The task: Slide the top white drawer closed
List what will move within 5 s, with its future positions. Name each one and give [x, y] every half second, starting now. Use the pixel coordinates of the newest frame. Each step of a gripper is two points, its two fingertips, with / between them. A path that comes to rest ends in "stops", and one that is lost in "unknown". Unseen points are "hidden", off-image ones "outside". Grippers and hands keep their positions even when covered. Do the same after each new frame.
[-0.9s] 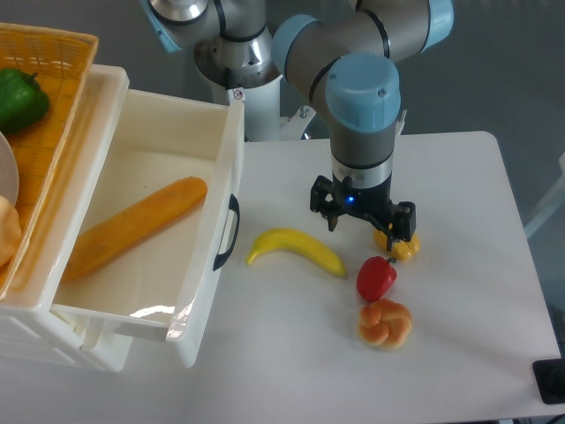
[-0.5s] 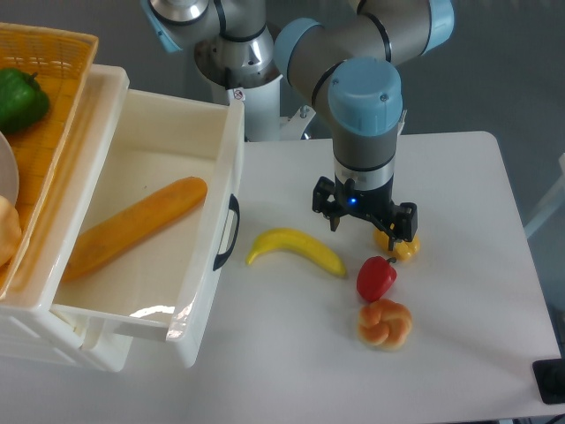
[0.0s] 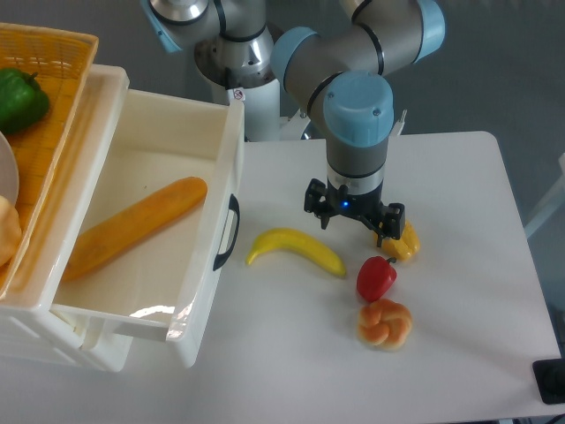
white drawer with black handle: [152, 224] [152, 224] [152, 224] [152, 224] [152, 224] [152, 224] [152, 224] [147, 224] [140, 223] [128, 220] [117, 218]
long orange baguette: [132, 229] [132, 229] [132, 229] [132, 229] [132, 229] [132, 229] [132, 229] [126, 228] [118, 225] [101, 221] [86, 218]
gripper: [378, 241]/[327, 225] [370, 240]/[319, 227] [353, 254]/[302, 248] [341, 267]/[291, 261] [321, 269]/[272, 261] [306, 271]/[257, 262] [297, 272]/[249, 262] [290, 273]/[241, 262] [284, 270]/[234, 258] [266, 267]/[216, 253] [251, 266]/[201, 250]

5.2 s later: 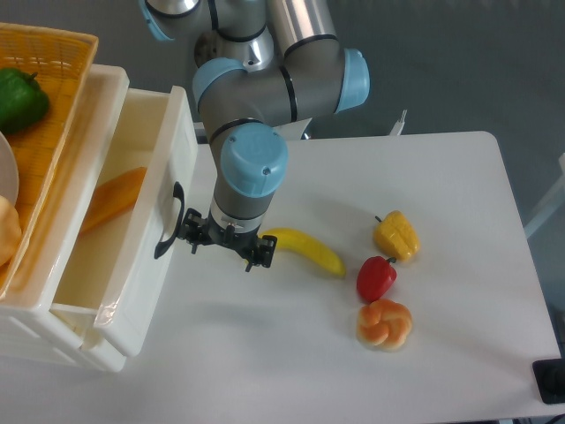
white drawer with black handle: [114, 217] [107, 216] [100, 214] [96, 213] [92, 213] stops
long orange baguette: [81, 216] [71, 215] [61, 213] hidden hidden hidden hidden hidden hidden hidden hidden
gripper: [246, 266]/[196, 250] [234, 266]/[185, 248] [225, 264]/[175, 246] [218, 264]/[169, 245] [212, 262]/[163, 243] [209, 262]/[159, 243] [209, 262]/[158, 245] [208, 261]/[157, 245] [208, 262]/[157, 245] [217, 266]/[166, 249] [310, 262]/[257, 248]

